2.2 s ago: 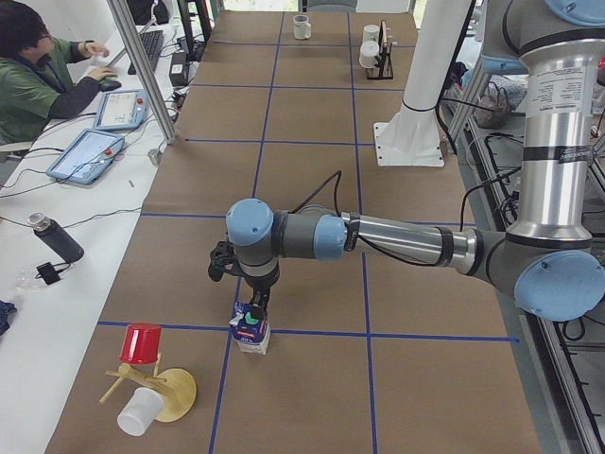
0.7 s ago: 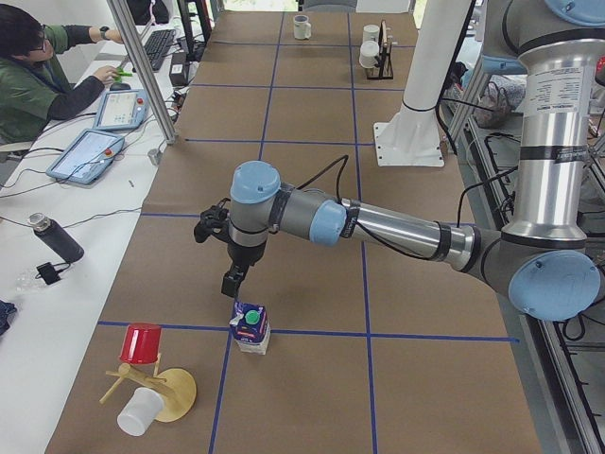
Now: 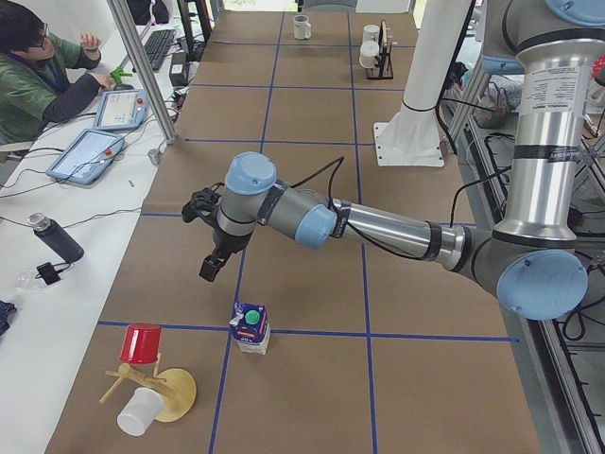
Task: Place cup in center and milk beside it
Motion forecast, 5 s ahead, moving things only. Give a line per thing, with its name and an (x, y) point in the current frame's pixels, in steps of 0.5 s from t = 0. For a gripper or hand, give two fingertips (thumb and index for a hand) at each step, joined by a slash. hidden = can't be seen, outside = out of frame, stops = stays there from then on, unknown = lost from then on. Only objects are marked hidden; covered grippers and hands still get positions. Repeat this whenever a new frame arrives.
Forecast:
white mug: (302, 27) (302, 27) (302, 27) (302, 27) (299, 26) (294, 21) (285, 21) (285, 41) (289, 71) (294, 99) (297, 122)
human hand on the left: (107, 77)/(115, 81) (99, 66)/(108, 70) (91, 55)/(100, 58) (84, 44)/(93, 46) (83, 42)/(93, 45) (83, 42)/(93, 44) (81, 42)/(90, 45) stops
robot's left gripper: (210, 279)/(232, 254) (210, 278)/(232, 253) (209, 278)/(232, 253) (210, 279)/(232, 254) (210, 280)/(233, 255) (212, 282)/(234, 257) (216, 286)/(237, 261) (223, 281)/(242, 254) (237, 272)/(250, 241) stops
robot's right gripper: (300, 15)/(298, 7) (298, 20)/(299, 13) (297, 27)/(298, 21) (299, 30)/(300, 26) (299, 28)/(299, 28) (293, 20)/(293, 20) (281, 18)/(282, 18) (270, 40)/(271, 39) (275, 67)/(276, 66) (285, 100)/(286, 100) (285, 122)/(286, 122)

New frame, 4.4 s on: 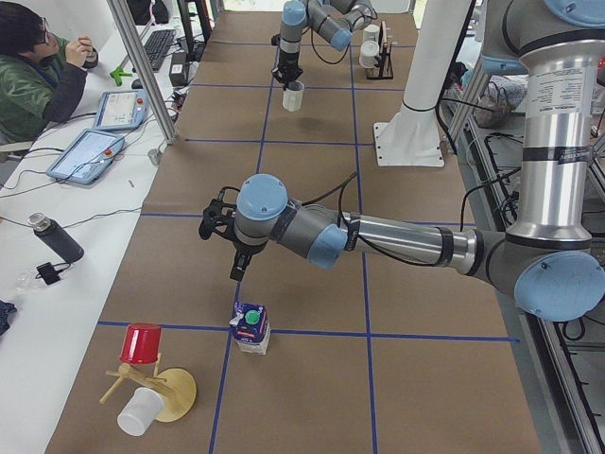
white mug: (293, 96) (296, 119) (300, 134) (304, 134) stops
robot's left gripper: (238, 273)/(250, 241) (238, 274)/(250, 243) (239, 277)/(251, 246) (239, 278)/(251, 247) (240, 279)/(251, 248) (240, 280)/(253, 249) (240, 282)/(254, 251) (245, 312)/(261, 281) (243, 327)/(258, 296) (233, 333)/(248, 301) (232, 338)/(247, 307)
robot's right gripper: (285, 95)/(286, 95) (284, 120)/(285, 120) (294, 130)/(295, 130) (296, 131)/(298, 131) (282, 102)/(298, 98) (274, 60)/(288, 50) (279, 20)/(283, 8) (299, 11)/(300, 1) stops

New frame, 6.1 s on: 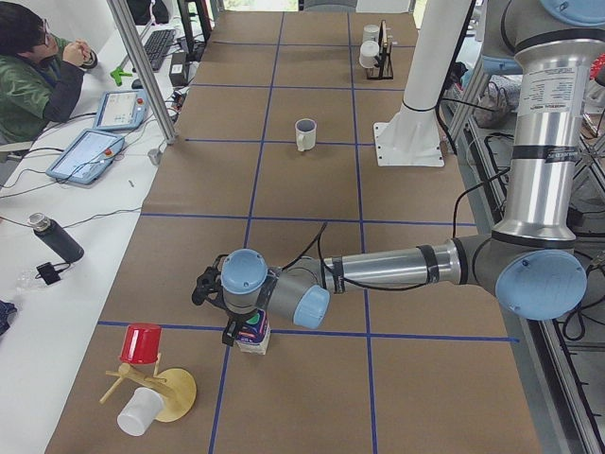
blue and white milk carton: (251, 328) (251, 328) (251, 326) (251, 294) (251, 261) (265, 213) (283, 162) (291, 153) (298, 148) (304, 143) (305, 143)
robot's left gripper: (234, 334)/(249, 303) (236, 329)/(248, 307) (238, 322)/(247, 306) (237, 299)/(245, 283) (239, 250)/(245, 235) (249, 199)/(252, 185) (274, 156)/(275, 145) (298, 135)/(297, 125) (304, 133)/(303, 124) (306, 135)/(305, 125) (304, 135)/(303, 119)

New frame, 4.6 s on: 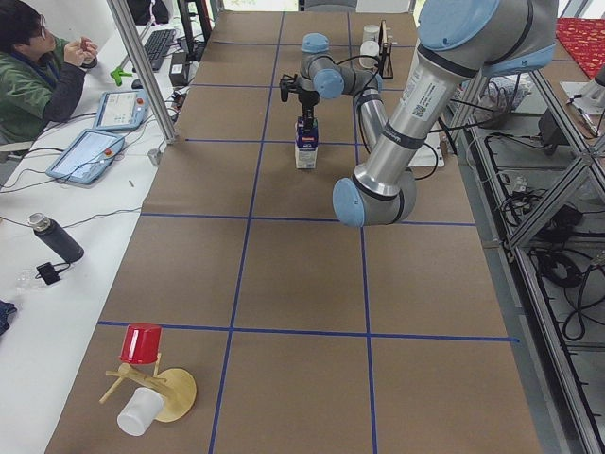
robot's left gripper: (306, 135)/(305, 125) (303, 134)/(302, 118) (286, 132)/(290, 116) (252, 164)/(264, 146) (216, 250)/(237, 225) (241, 317)/(259, 285) (255, 336)/(270, 302) (262, 342)/(274, 307) (258, 336)/(270, 301) stops

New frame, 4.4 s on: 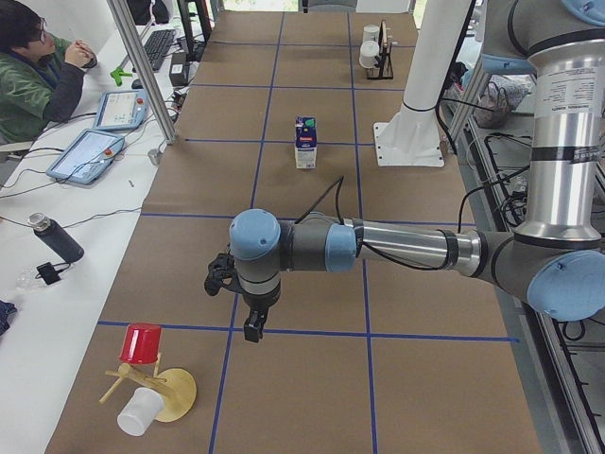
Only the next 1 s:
human hand on the right: (83, 43)/(92, 51) (83, 43)/(92, 51) (87, 64)/(94, 72)

